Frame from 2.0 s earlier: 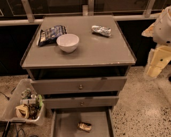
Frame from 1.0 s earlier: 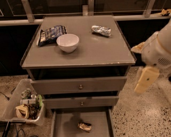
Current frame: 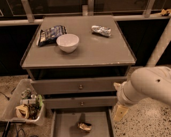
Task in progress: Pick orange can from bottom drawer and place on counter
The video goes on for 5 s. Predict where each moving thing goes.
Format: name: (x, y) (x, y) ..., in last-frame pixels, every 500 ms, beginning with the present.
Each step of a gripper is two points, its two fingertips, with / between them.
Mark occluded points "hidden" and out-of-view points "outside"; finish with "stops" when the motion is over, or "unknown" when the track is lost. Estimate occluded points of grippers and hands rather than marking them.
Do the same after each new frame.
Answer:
robot gripper with yellow fingers: (114, 84)/(115, 121) (116, 83)/(116, 120) (114, 83)/(115, 121) (110, 90)/(110, 125) (109, 98)/(109, 130) (107, 103)/(107, 133) (105, 108)/(105, 136) (105, 109)/(104, 136) (103, 110)/(103, 136) (99, 112)/(99, 136) (96, 116)/(97, 136)

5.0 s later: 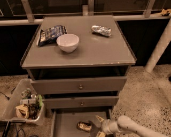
orange can: (84, 127) (84, 127) (84, 127) (84, 127) (84, 127) (84, 127) (84, 126) (86, 125) (87, 123) (88, 121) (89, 118)
robot gripper with yellow fingers: (96, 116)/(97, 136) (91, 120)/(92, 136) (88, 120)/(87, 136) (88, 118)/(85, 136) (87, 117)/(84, 136) (86, 118)/(83, 136) (84, 121)/(82, 133) (86, 119)/(83, 131) (87, 118)/(85, 128) (88, 115)/(87, 126) (89, 112)/(88, 123)

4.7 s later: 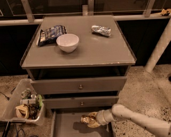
orange can: (89, 120) (89, 117) (94, 107) (102, 93) (104, 90) (104, 89) (103, 86) (105, 81) (113, 62) (119, 44) (118, 37)
robot gripper with yellow fingers: (88, 114)/(87, 125) (89, 111)/(88, 122) (94, 101)/(93, 112) (103, 87)/(101, 99) (106, 84)/(103, 96) (105, 83)/(102, 95) (104, 80)/(102, 93) (105, 73)/(103, 89) (114, 54)/(111, 71) (122, 36)/(117, 53) (121, 29)/(115, 46)

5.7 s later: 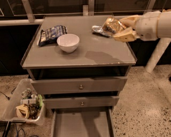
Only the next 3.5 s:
orange can: (116, 29) (107, 24) (101, 25) (102, 30) (102, 36) (99, 40) (97, 42) (97, 43)
robot gripper with yellow fingers: (119, 20)/(113, 37) (111, 17)/(105, 31) (104, 17)/(99, 30) (103, 23)/(99, 35) (103, 29)/(99, 40) (101, 34)/(97, 44) (100, 36)/(96, 46) (99, 37)/(95, 47)

